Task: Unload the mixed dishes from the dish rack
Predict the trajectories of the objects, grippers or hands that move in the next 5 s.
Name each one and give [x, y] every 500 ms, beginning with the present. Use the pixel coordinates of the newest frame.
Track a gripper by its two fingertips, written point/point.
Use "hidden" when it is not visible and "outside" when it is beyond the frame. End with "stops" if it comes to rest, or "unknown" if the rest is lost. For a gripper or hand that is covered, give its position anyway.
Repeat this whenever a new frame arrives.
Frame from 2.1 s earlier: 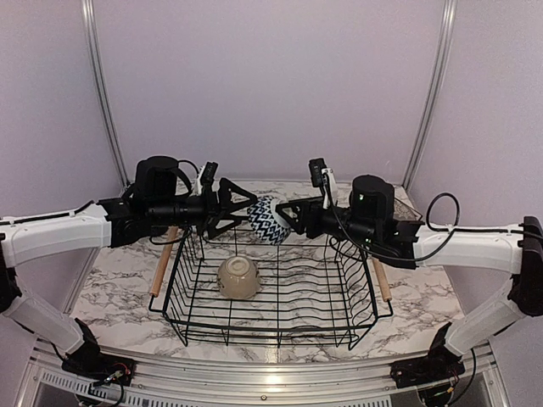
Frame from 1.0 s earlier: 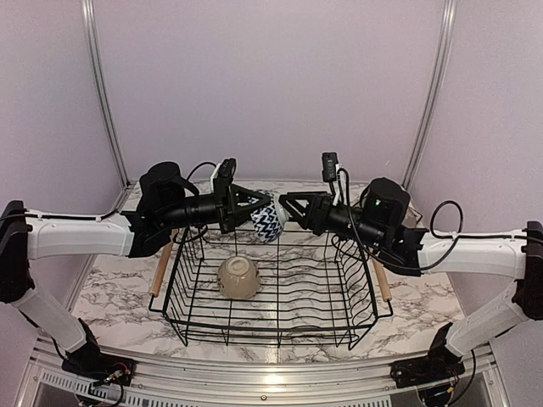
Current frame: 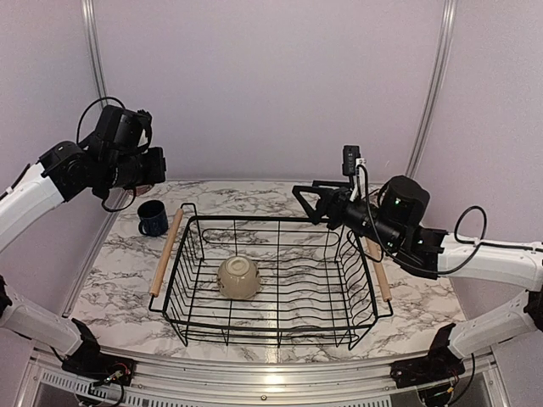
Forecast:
blue and red patterned bowl: [140, 175] [104, 227] [117, 256] [122, 259] [126, 260] stops
robot's left gripper: [159, 166]/[161, 166] [123, 224]/[125, 224] [135, 260]/[136, 260] [137, 265]/[146, 266] [128, 255]/[149, 257] [116, 195]/[150, 186] [191, 182]/[218, 177] [221, 229]/[253, 232] [219, 251]/[244, 256] [217, 261]/[237, 265] [215, 266]/[234, 269]
robot's right gripper: [295, 188]/[314, 184] [289, 197]/[308, 193] [282, 204]/[301, 199] [275, 208]/[295, 201] [267, 215]/[288, 206] [258, 226]/[278, 217] [254, 227]/[276, 224] [256, 225]/[279, 241] [258, 229]/[280, 251] [253, 251]/[276, 274] [248, 261]/[271, 285]

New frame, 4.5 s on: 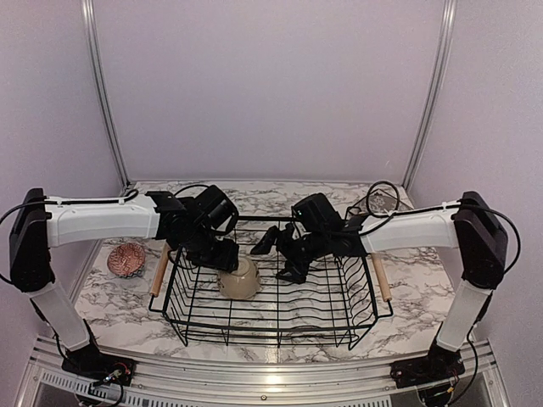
beige bowl: [238, 278] [239, 278] [239, 277] [242, 276] [245, 276] [248, 275] [249, 274] [249, 273] [243, 271] [238, 269] [244, 265]
robot's left gripper: [216, 262]/[236, 266] [215, 266]/[234, 270] [220, 267]/[236, 269] [225, 267]/[239, 269] [226, 265]/[239, 266] [230, 263]/[243, 263] [230, 261]/[243, 262] [229, 258]/[244, 259] [224, 254]/[242, 255] [221, 255]/[239, 256] [212, 248]/[234, 249]
robot's right gripper: [252, 253]/[276, 276] [247, 261]/[270, 285] [246, 256]/[269, 280] [242, 253]/[265, 277] [247, 254]/[266, 277] [253, 255]/[269, 279] [255, 261]/[267, 282] [257, 255]/[268, 276] [255, 251]/[264, 272] [249, 254]/[258, 274] [251, 243]/[258, 264]

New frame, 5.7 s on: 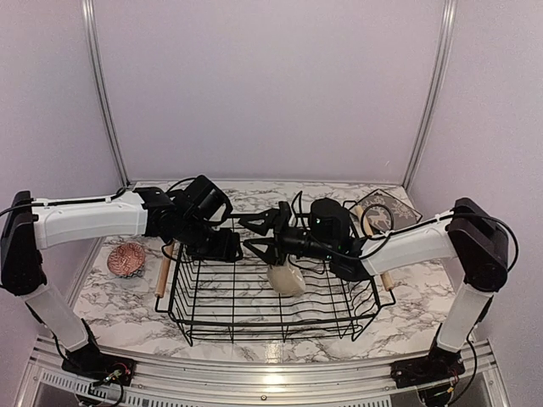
beige bowl: [286, 276] [273, 286] [274, 277] [274, 278] [271, 270] [237, 223] [160, 187] [118, 229] [123, 244] [124, 248] [125, 255]
robot's left gripper: [218, 255]/[241, 257] [221, 256]/[250, 257] [234, 271]/[261, 275] [251, 274]/[260, 276] [251, 271]/[253, 272] [232, 208]/[234, 208] [129, 185]/[131, 185] [99, 246]/[101, 245] [111, 254]/[112, 252] [110, 263]/[112, 262] [106, 265]/[115, 256]
robot's right gripper: [240, 222]/[245, 242] [251, 215]/[264, 232] [301, 180]/[318, 194] [305, 181]/[324, 194] [313, 179]/[332, 192] [319, 179]/[339, 191] [323, 176]/[348, 183] [337, 164]/[364, 171] [343, 161]/[370, 169] stops

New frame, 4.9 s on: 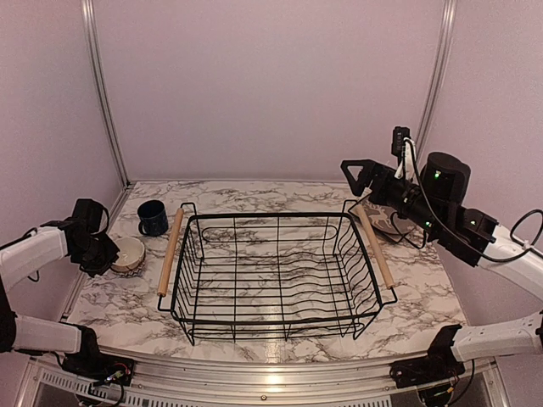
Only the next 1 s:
robot's left gripper: [108, 265]/[114, 259] [90, 229]/[111, 208] [66, 129]/[85, 110]
robot's right gripper: [344, 164]/[370, 172] [360, 152]/[393, 158] [418, 134]/[456, 142]

